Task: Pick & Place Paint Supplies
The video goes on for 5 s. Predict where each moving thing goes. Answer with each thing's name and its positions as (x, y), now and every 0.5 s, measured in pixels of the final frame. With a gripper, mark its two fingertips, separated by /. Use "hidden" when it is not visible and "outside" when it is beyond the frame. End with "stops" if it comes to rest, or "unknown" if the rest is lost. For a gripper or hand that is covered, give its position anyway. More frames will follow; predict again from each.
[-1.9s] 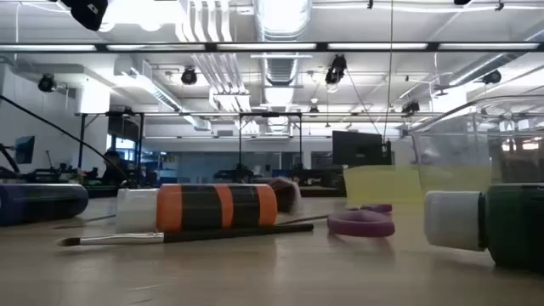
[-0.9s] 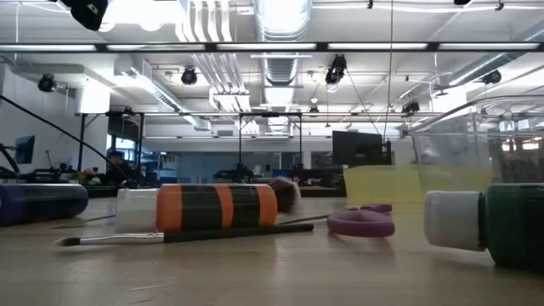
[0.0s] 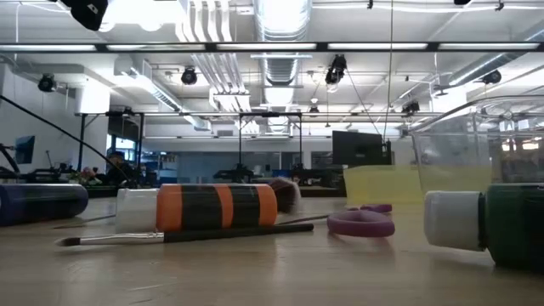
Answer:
robot's left gripper: outside outside outside outside outside outside outside outside outside outside (169, 5)/(171, 10)
robot's right gripper: outside outside outside outside outside outside outside outside outside outside (344, 38)/(342, 41)

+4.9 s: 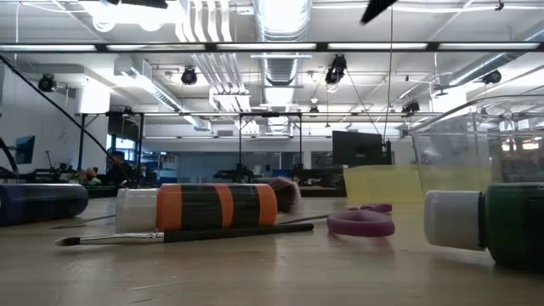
large fluffy brush: (257, 195) (257, 195) (257, 195) (251, 191) (245, 188) (242, 153) (324, 126) (399, 109) (449, 133) (499, 156) hidden
red-handled scissors: (143, 212) (143, 212) (143, 212) (141, 209) (139, 205) (146, 176) (139, 199) (133, 218) stops
robot's left gripper: (166, 7)/(169, 12) (172, 3)/(173, 4) (186, 20)/(188, 20) (188, 15)/(190, 15) (186, 17)/(187, 16) (185, 20)/(186, 20) stops
robot's right gripper: (361, 26)/(359, 29) (320, 89)/(313, 95) (303, 117)/(291, 123) (278, 167)/(269, 170) (267, 198)/(262, 198) (265, 140)/(265, 140) (344, 99)/(344, 99) (434, 84)/(434, 84) (542, 110)/(542, 110) outside outside/(541, 122)

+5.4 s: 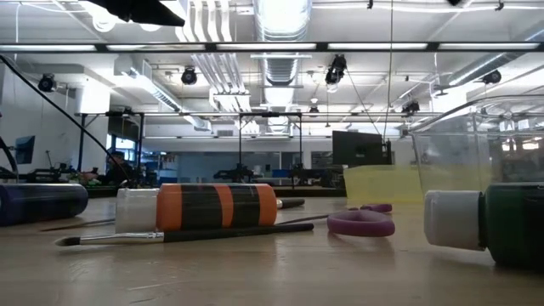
robot's left gripper: (184, 24)/(185, 24) (179, 39)/(179, 40) (177, 44)/(177, 45) (176, 49)/(176, 49) stops
robot's right gripper: outside/(388, 3) (295, 90)/(302, 105) (270, 167)/(279, 172) (263, 207)/(277, 206) (264, 215)/(278, 213) (268, 215)/(276, 214) (271, 217)/(271, 217) (271, 222)/(271, 222) (274, 222)/(274, 222) (294, 170)/(294, 170) (284, 165)/(285, 165)

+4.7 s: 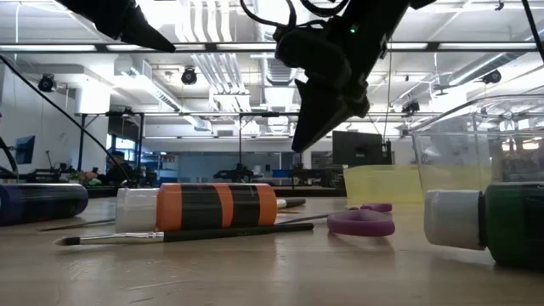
long thin paintbrush: (238, 212) (238, 212) (238, 212) (238, 212) (239, 213) (244, 208) (252, 184) (263, 167) (345, 94) (424, 64) (482, 67)
robot's right gripper: (295, 150)/(295, 150) (287, 178)/(289, 179) (277, 199)/(289, 200) (277, 213)/(289, 210) (282, 229)/(284, 228) (289, 208)/(289, 208) (291, 168)/(291, 168) (307, 147)/(307, 147) (381, 76)/(381, 76) (484, 14)/(484, 14) outside

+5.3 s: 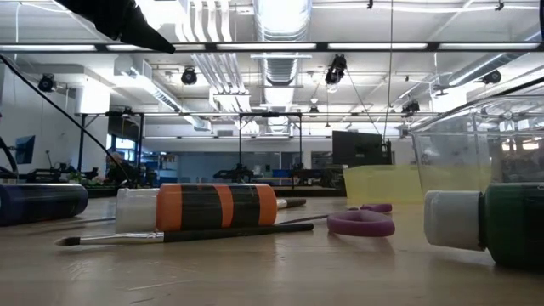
long thin paintbrush: (498, 96) (507, 101) (511, 106) hidden hidden hidden hidden hidden hidden hidden hidden
robot's left gripper: (175, 52)/(174, 52) (175, 52)/(174, 52) (175, 52)/(174, 52) (175, 52)/(174, 52) (173, 56)/(172, 55) (167, 67)/(167, 65) (178, 115)/(191, 112) (164, 170)/(181, 170) (140, 197)/(161, 197) (145, 194)/(167, 193) (138, 201)/(160, 200)
robot's right gripper: outside outside outside outside (341, 30)/(344, 43) (268, 112)/(278, 120) (324, 50)/(330, 63) (394, 41)/(391, 60) (414, 21)/(407, 43) (423, 10)/(414, 34) (420, 11)/(412, 34)

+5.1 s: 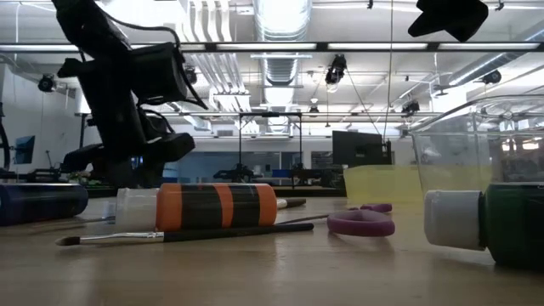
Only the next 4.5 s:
black brush with silver ferrule: hidden hidden hidden (250, 63) (255, 43) (254, 40) (254, 45) (257, 54) (337, 57) (457, 73)
robot's left gripper: (137, 204)/(156, 203) (154, 205)/(155, 205) (233, 155)/(233, 155) (279, 29)/(279, 29) (284, 9)/(284, 9) (284, 7)/(284, 7) (284, 4)/(284, 4) (285, 15)/outside (269, 17)/outside (252, 33)/(250, 6)
robot's right gripper: (420, 11)/(412, 34) (420, 11)/(412, 34) (408, 13)/(404, 34) outside/(362, 21) (295, 8)/(293, 32) (251, 17)/(252, 40) (250, 29)/(250, 31) (252, 36)/(252, 38) (318, 62)/(318, 64) (456, 51)/(455, 53)

